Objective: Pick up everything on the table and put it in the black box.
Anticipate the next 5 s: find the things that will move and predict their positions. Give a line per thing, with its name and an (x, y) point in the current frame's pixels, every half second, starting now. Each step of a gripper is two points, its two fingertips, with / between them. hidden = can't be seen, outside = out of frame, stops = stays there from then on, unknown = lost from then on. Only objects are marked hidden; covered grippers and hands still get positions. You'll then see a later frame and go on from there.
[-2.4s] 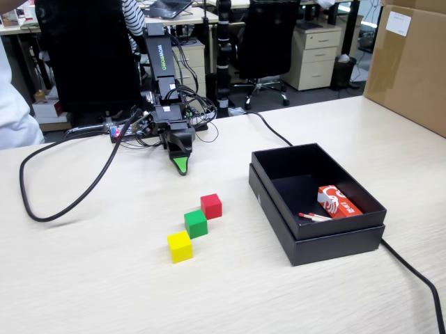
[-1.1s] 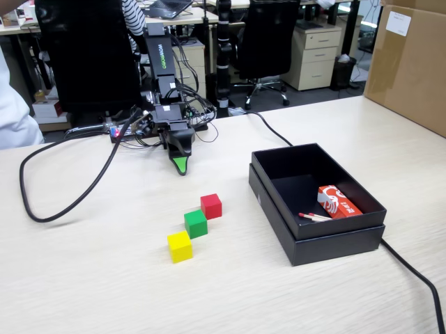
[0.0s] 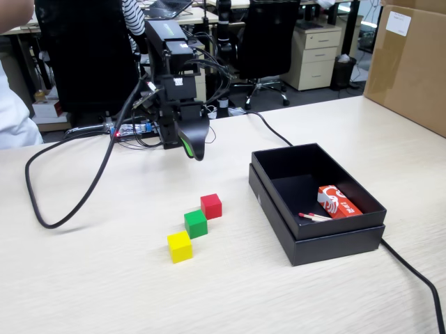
red cube: (211, 206) (211, 206) (211, 206) (210, 203) (246, 166) (284, 144) (289, 180) (291, 184) stops
black robot gripper: (191, 157)/(199, 159) (202, 180)/(215, 192) (206, 199)/(218, 213) (207, 202)/(216, 213) (243, 167)/(255, 175) (281, 144)/(296, 149) (285, 175)/(298, 184) (268, 143)/(286, 142) (229, 141)/(245, 138) (195, 183)/(206, 193) (194, 207)/(203, 218)

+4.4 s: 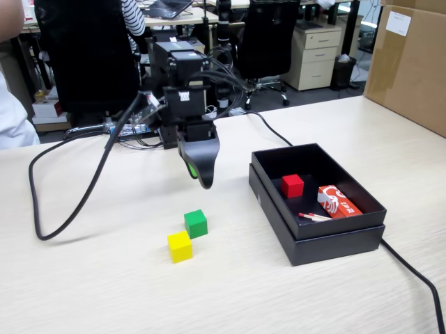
green cube: (196, 224) (196, 224) (196, 225) (217, 180) (252, 157) (293, 167) (311, 191) (307, 200) stops
black robot gripper: (195, 178)/(207, 188) (194, 202)/(204, 213) (193, 226)/(201, 239) (212, 182)/(223, 193) (246, 157)/(260, 167) (283, 163)/(301, 172) (288, 168)/(313, 175) (252, 146)/(269, 138) (189, 190)/(198, 199) (174, 228)/(176, 246) (174, 238)/(176, 253)

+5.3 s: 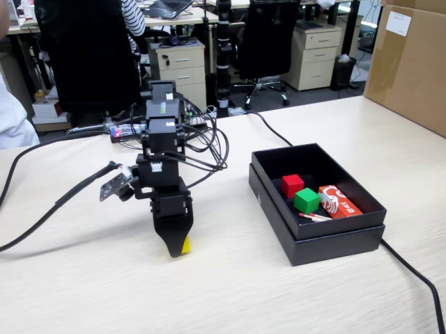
yellow cube: (178, 241) (235, 153) (281, 176) (281, 188) (277, 198) stops
black robot gripper: (175, 244)/(176, 257) (224, 157)/(238, 164) (273, 174)/(288, 184) (271, 168)/(290, 174) (259, 150)/(282, 148) (198, 129)/(212, 121) (184, 144)/(192, 137) (182, 161)/(192, 153) (184, 174)/(196, 152) (183, 175)/(187, 154) (182, 175)/(185, 155)

